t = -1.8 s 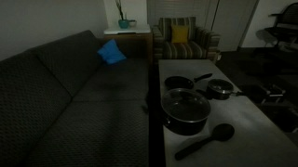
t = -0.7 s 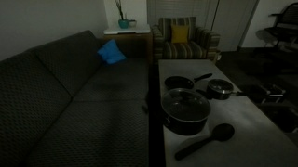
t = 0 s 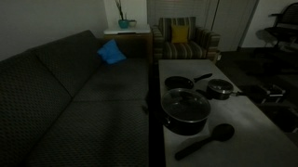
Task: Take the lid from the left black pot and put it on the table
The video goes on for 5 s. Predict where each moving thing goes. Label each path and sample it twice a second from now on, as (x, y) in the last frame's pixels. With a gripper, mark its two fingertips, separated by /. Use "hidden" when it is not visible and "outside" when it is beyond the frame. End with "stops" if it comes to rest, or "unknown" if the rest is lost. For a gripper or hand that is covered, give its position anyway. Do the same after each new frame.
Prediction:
gripper: outside outside outside outside outside outside (243, 7)/(220, 4) (242, 8)/(220, 5) (223, 22)/(205, 21) (205, 34)/(190, 34) (198, 38)/(184, 38)

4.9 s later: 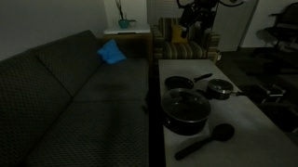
gripper: (198, 38)/(184, 38) (198, 42)/(184, 42) (198, 60)/(184, 61) (195, 74)/(181, 77) (194, 73)/(181, 76) (194, 77)/(181, 80) (195, 87)/(182, 92) (192, 95)/(179, 101) (193, 94)/(181, 101) (191, 97)/(182, 103) (189, 98)/(184, 102)

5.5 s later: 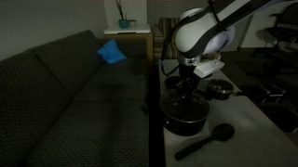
large glass lid with black knob: (184, 105) (185, 103) (191, 100) (204, 96) (218, 96) (236, 104) (254, 112) (267, 117) (270, 117) (275, 115) (275, 118)
gripper: (189, 98)/(184, 102) (189, 97)/(184, 101) (191, 91)/(186, 94) (201, 85)/(195, 88) (223, 86)/(216, 90) (257, 97)/(248, 100) (273, 104)/(262, 106) (272, 106)/(262, 108) (275, 106)/(264, 109) (282, 105)/(270, 106) (286, 113)/(274, 113)

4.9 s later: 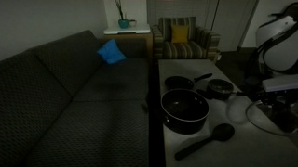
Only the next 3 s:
large glass lid with black knob: (278, 117) (268, 121) (260, 123) (254, 125) (247, 122) stops
gripper: (287, 110)/(274, 111) (274, 117)/(262, 116) (264, 118)/(253, 116) (260, 121)/(250, 118) (251, 116)/(243, 112) (253, 114)/(241, 109) (257, 104)/(238, 96)

